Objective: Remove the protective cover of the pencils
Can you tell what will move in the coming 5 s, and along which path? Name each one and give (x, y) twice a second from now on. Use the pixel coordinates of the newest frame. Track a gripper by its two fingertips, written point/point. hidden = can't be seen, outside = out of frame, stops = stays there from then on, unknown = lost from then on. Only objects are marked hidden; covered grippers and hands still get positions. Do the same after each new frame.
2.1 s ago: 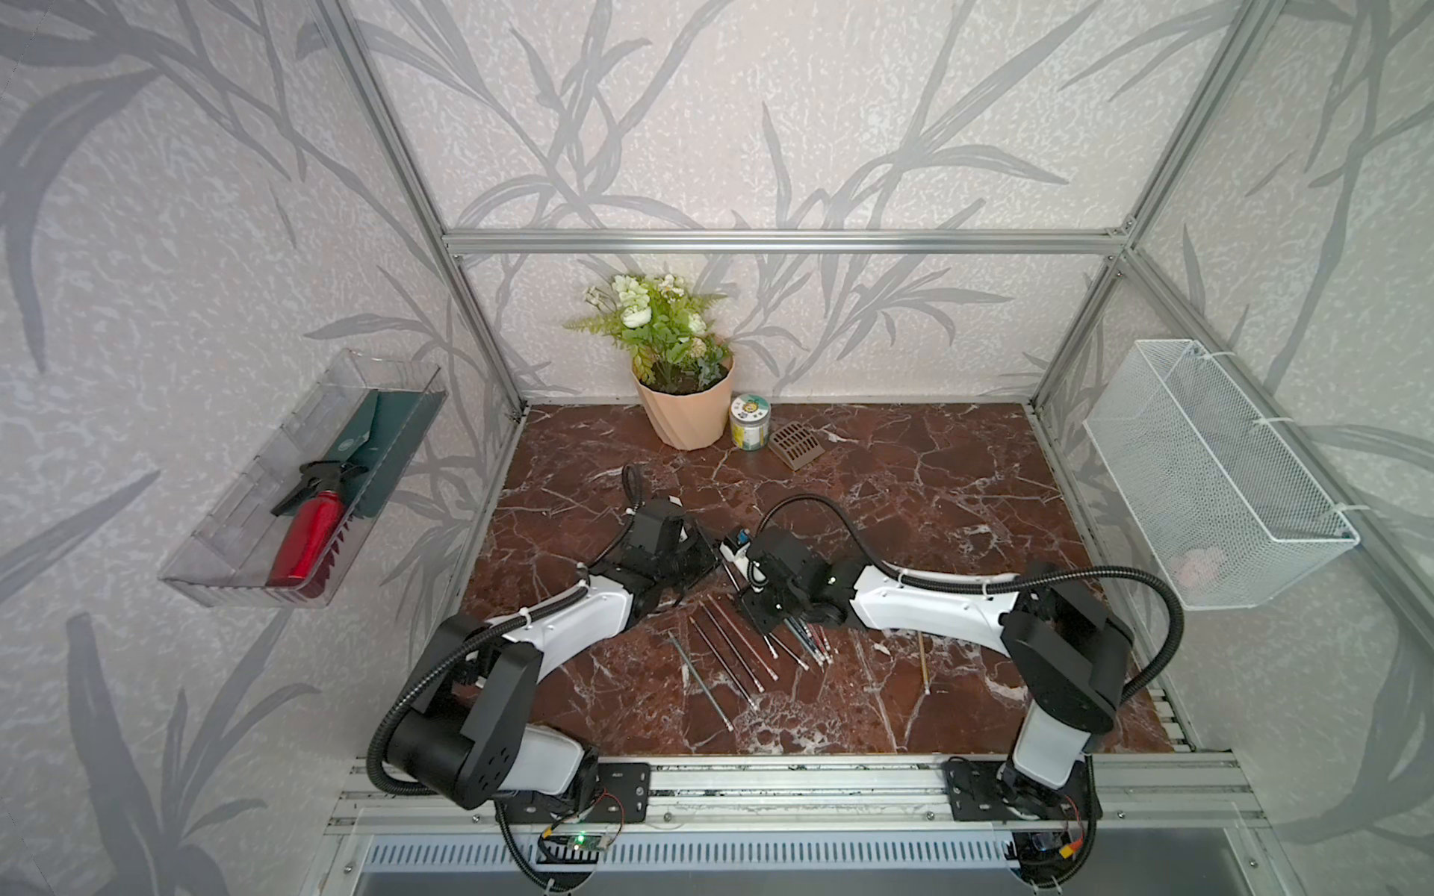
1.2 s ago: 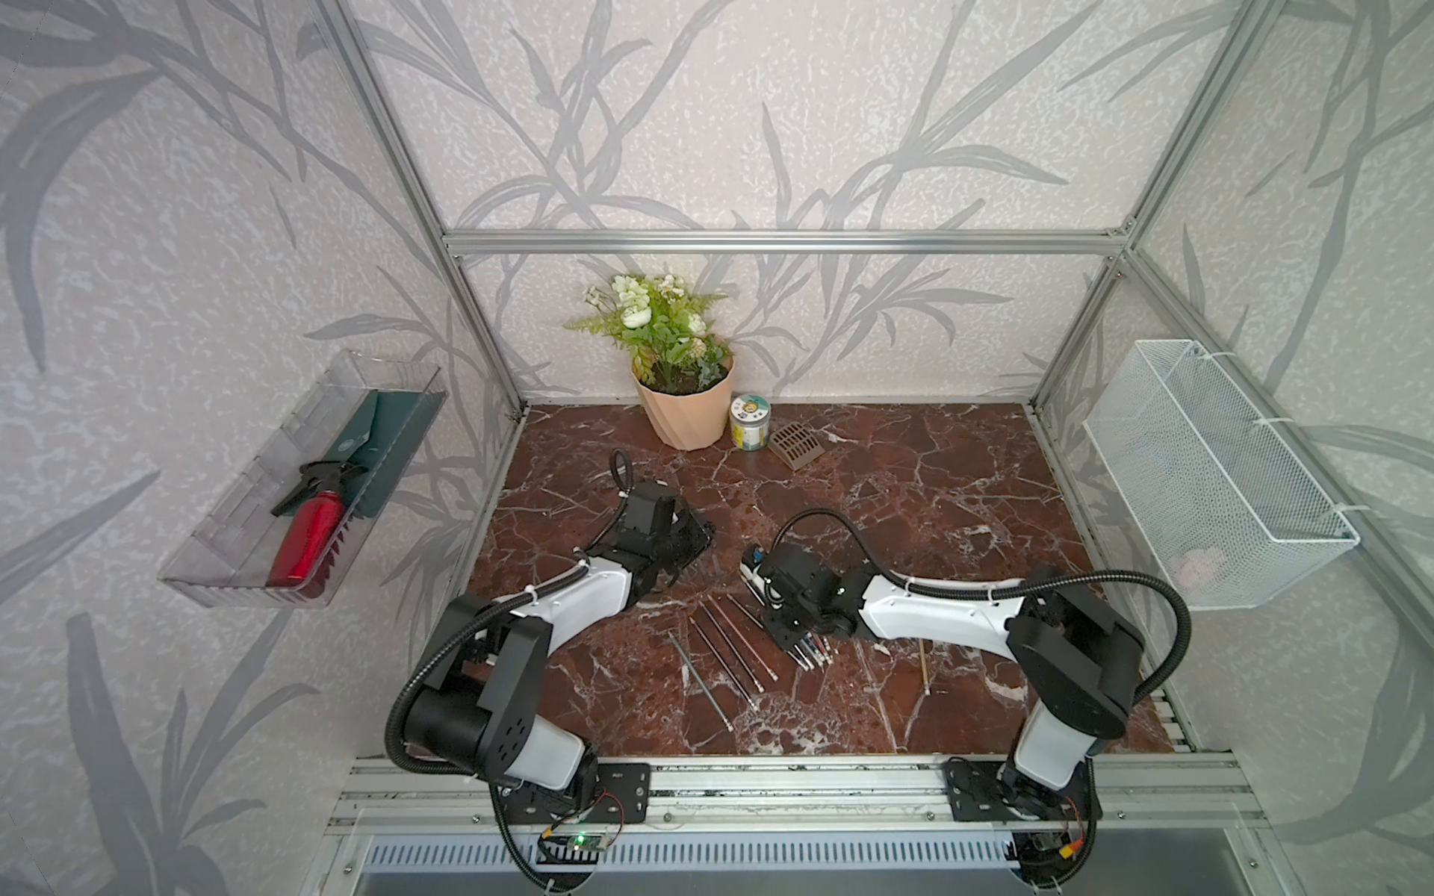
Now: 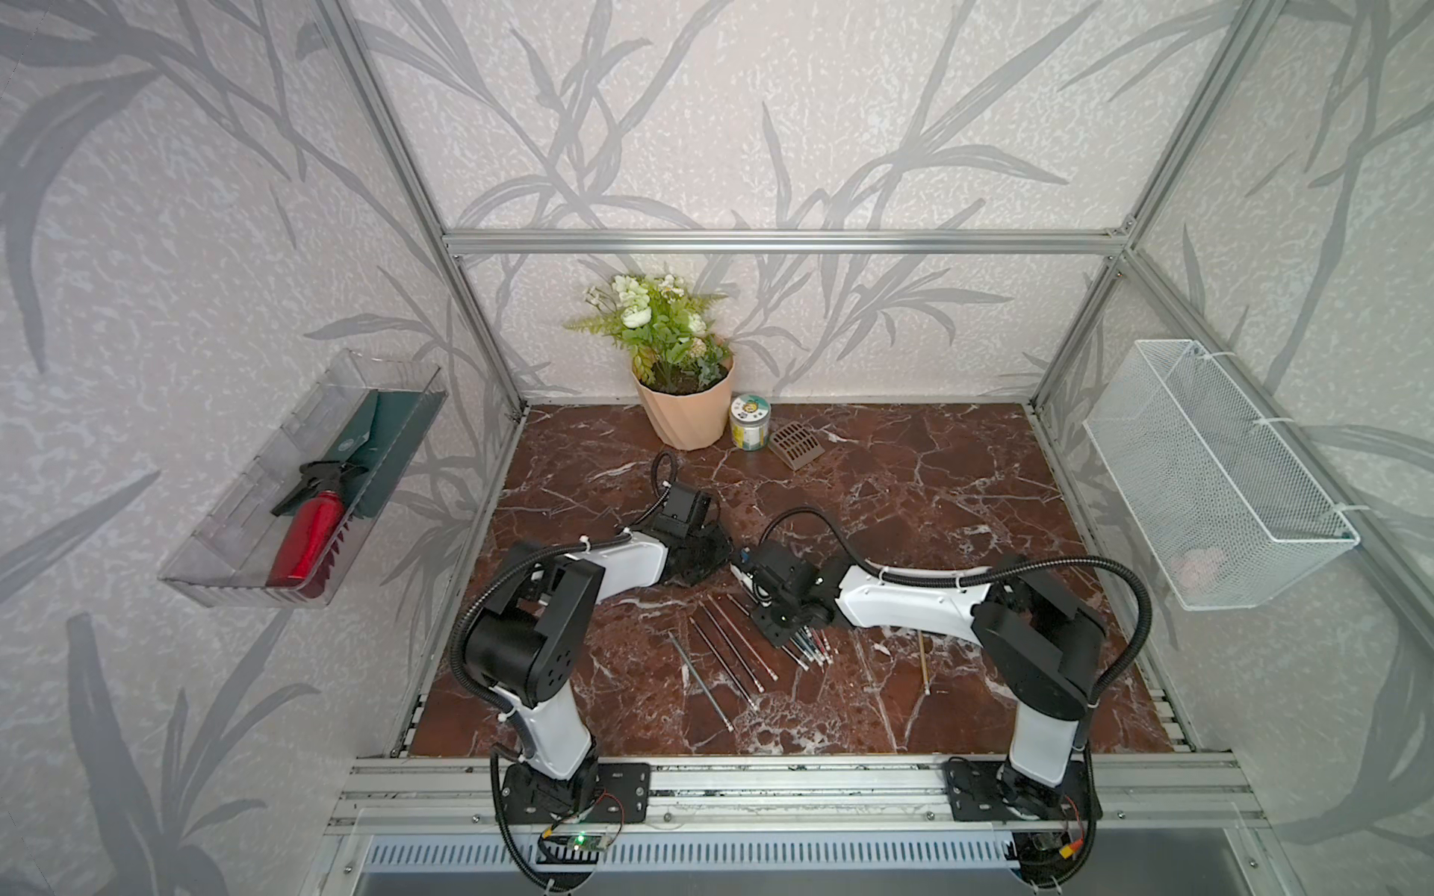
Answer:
teal pencil: (782, 625) (782, 625) (782, 625) (782, 625) (782, 623) (779, 613) (777, 604) (773, 602) stops
robot's right gripper: (759, 622)/(769, 614) (765, 611)/(770, 607) (773, 613)/(778, 609) (774, 614)/(782, 609) (775, 611)/(777, 610) (773, 602)/(774, 601) (763, 600)/(765, 598) (756, 595)/(758, 594) stops

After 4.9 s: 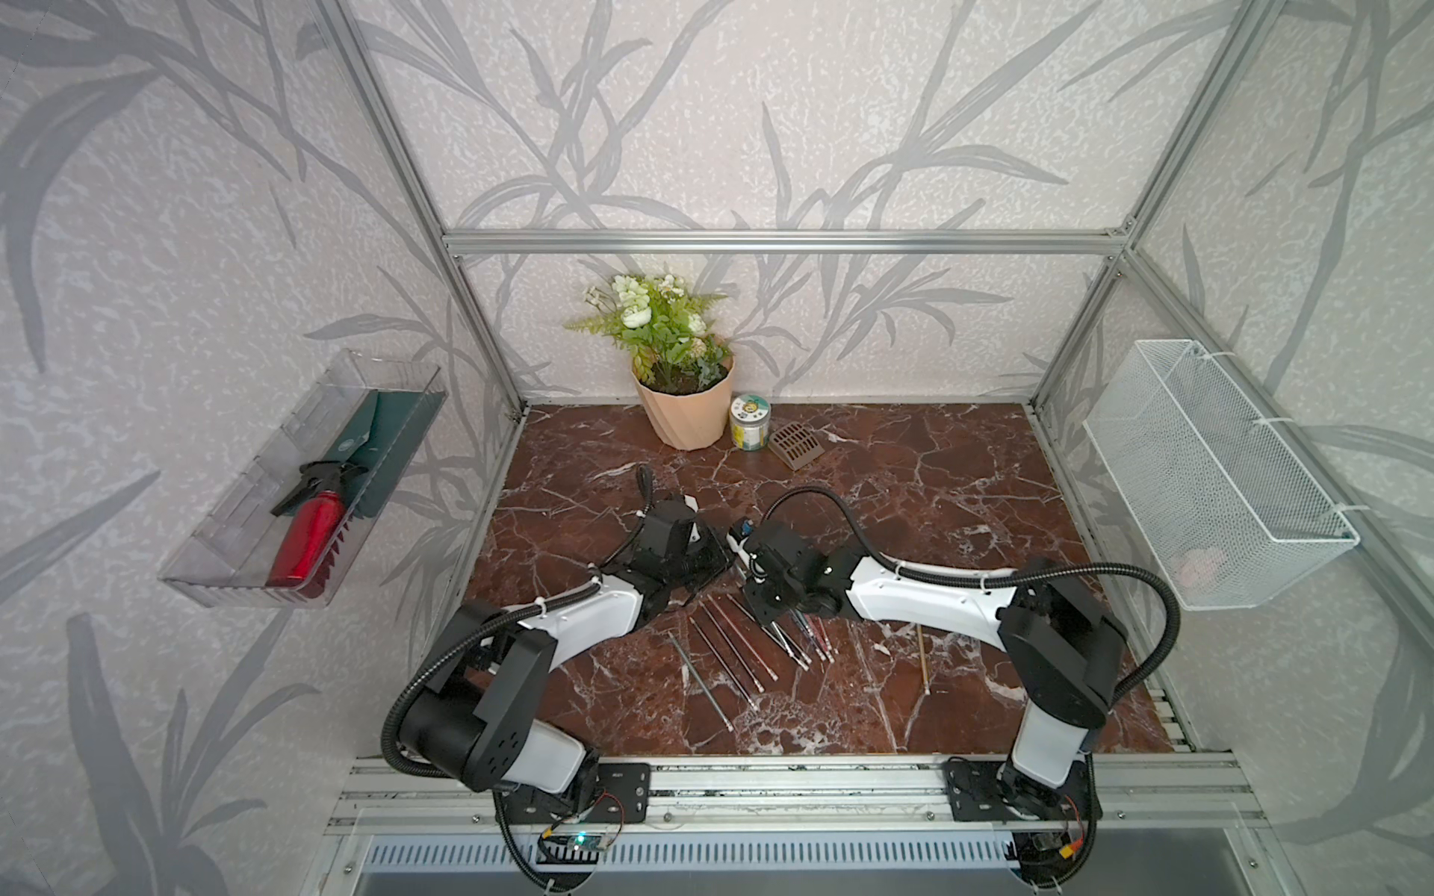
teal pencil: (764, 600) (766, 603) (784, 618) (785, 617) (780, 621) stops
robot's right gripper: (746, 594)/(748, 593) (751, 600)/(753, 599) (770, 614)/(772, 612) (777, 602)/(779, 600) (773, 607)/(775, 605) (771, 610)/(774, 608) (768, 612)/(777, 606) (777, 605)/(787, 598) stops

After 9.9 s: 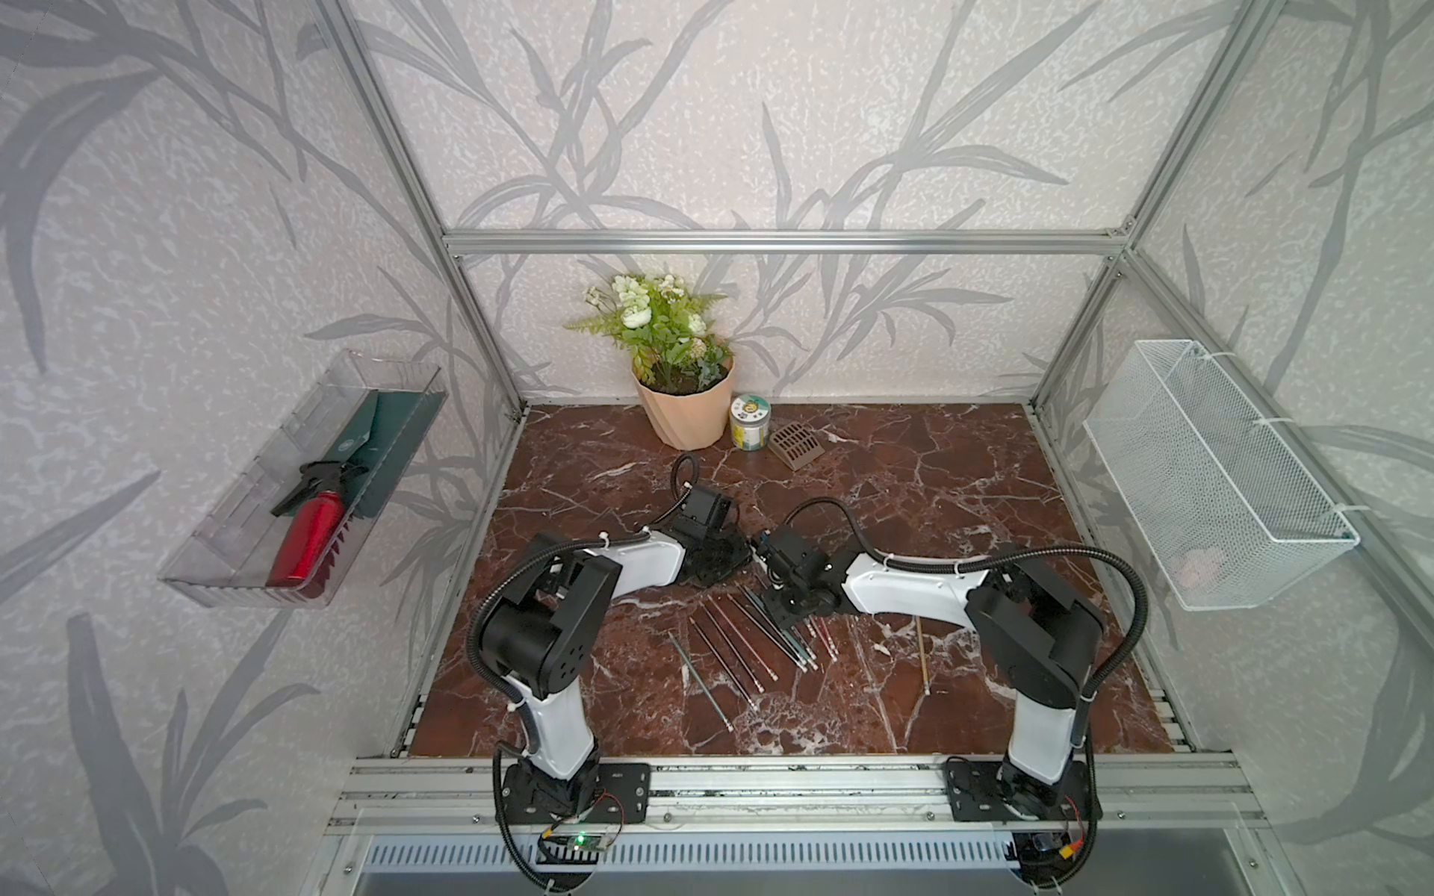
robot's left gripper: (743, 562)/(753, 554) (744, 561)/(751, 556) (747, 556)/(749, 554) (743, 554)/(744, 553) (742, 554)/(744, 553) (733, 565)/(739, 561) (718, 562)/(727, 556) (714, 555)/(727, 545) stops

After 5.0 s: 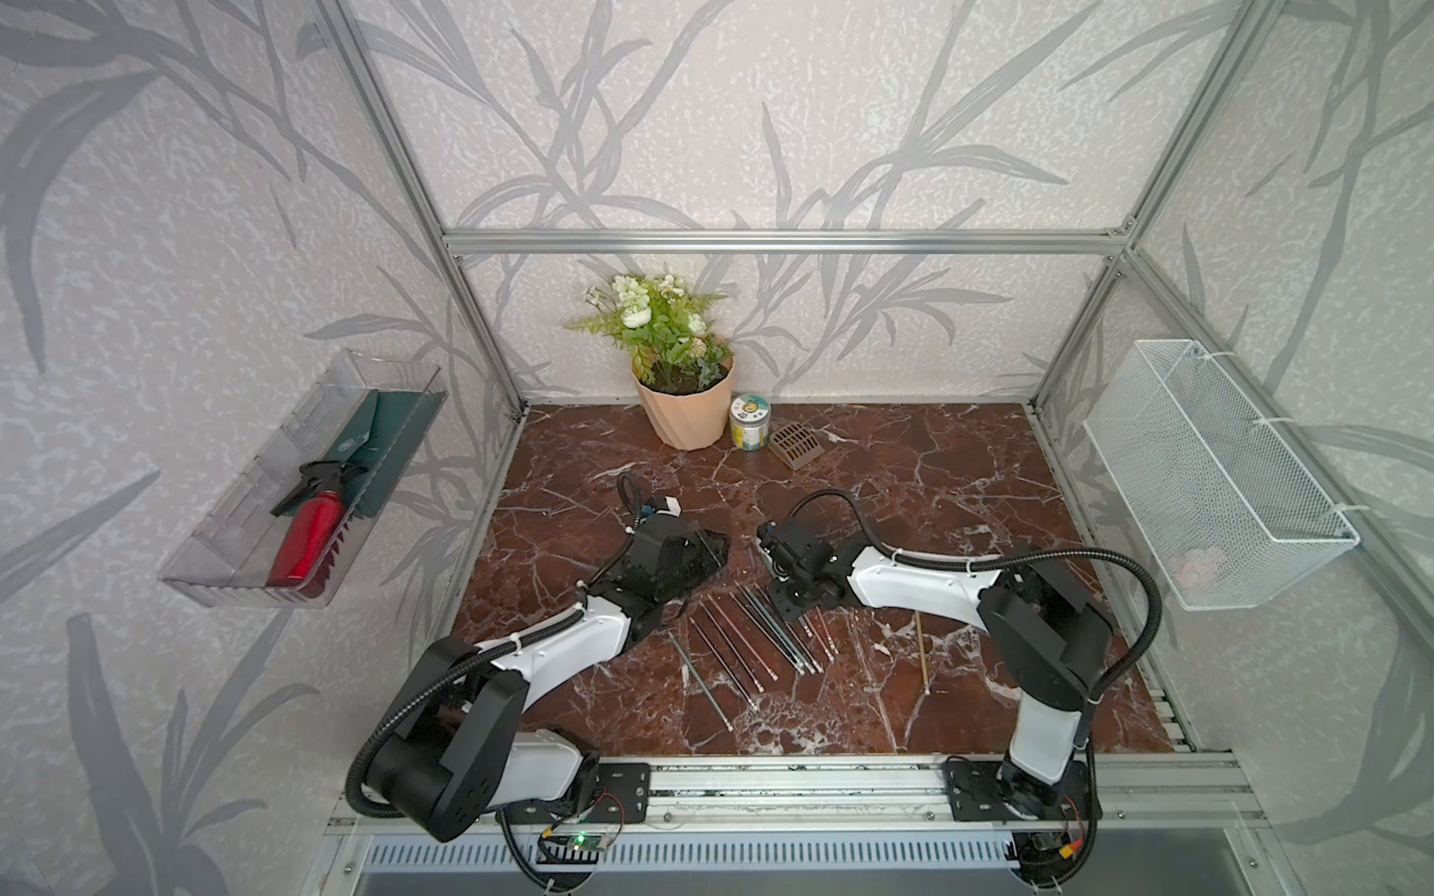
red pencil: (804, 616) (804, 616) (804, 616) (804, 616) (804, 616) (803, 613) (798, 609) (790, 606) (783, 602) stops

